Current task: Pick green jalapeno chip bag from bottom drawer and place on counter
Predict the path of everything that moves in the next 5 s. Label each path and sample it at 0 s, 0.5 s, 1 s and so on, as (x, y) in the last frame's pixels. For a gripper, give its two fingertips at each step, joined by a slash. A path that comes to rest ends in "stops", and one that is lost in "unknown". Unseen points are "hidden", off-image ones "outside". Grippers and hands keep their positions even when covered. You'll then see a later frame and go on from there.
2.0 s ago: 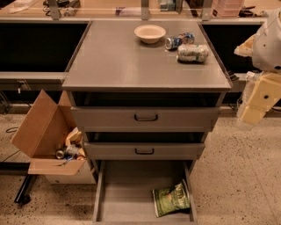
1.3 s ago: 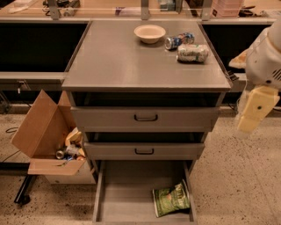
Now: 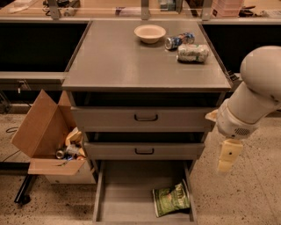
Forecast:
robot gripper: (222, 173)/(205, 117) (213, 184)/(199, 130) (204, 195)/(192, 143) (196, 202)/(185, 153) (188, 203)/(178, 159) (180, 207)/(172, 166) (177, 209)/(169, 169) (172, 210)/(165, 172) (171, 210)/(164, 174) (171, 210)/(165, 175) (171, 209)/(166, 176)

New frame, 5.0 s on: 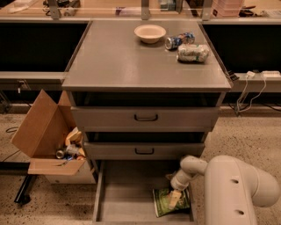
green jalapeno chip bag: (172, 200) (172, 200) (173, 201) (174, 197) (174, 194) (173, 192) (168, 190) (163, 186) (161, 185) (151, 175) (138, 163)
robot gripper: (171, 209)/(166, 176) (170, 205)/(167, 185) (169, 200)/(168, 194) (170, 194)/(170, 188) (171, 191)/(171, 186) (170, 189)/(170, 184) (165, 186)/(163, 182) (160, 183)/(158, 179) (159, 182)/(156, 177) (150, 172)/(147, 167) (137, 158)/(133, 154)

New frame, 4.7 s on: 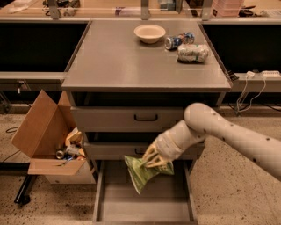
green jalapeno chip bag: (146, 171) (133, 159) (128, 152) (124, 139) (114, 110) (111, 94) (110, 92) (114, 74) (121, 59) (126, 52) (125, 52)
robot gripper: (145, 166)/(142, 162) (133, 154)/(129, 150) (128, 147)/(124, 142) (124, 133)/(120, 128) (112, 104)/(108, 99) (109, 88)/(105, 82) (108, 87)/(104, 81) (109, 67)/(106, 61) (114, 52)/(113, 46) (119, 45)/(119, 39) (119, 45)/(118, 39)

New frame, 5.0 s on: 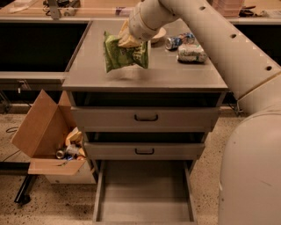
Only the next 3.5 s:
green jalapeno chip bag: (125, 52) (129, 50) (131, 48) (133, 49) (135, 54) stops
robot gripper: (119, 45)/(118, 39) (123, 43)/(122, 37) (125, 42)/(125, 36) (126, 43)/(126, 32) (128, 52)/(127, 23) (133, 50)/(133, 18) (138, 47)/(139, 13) (141, 45)/(142, 10)

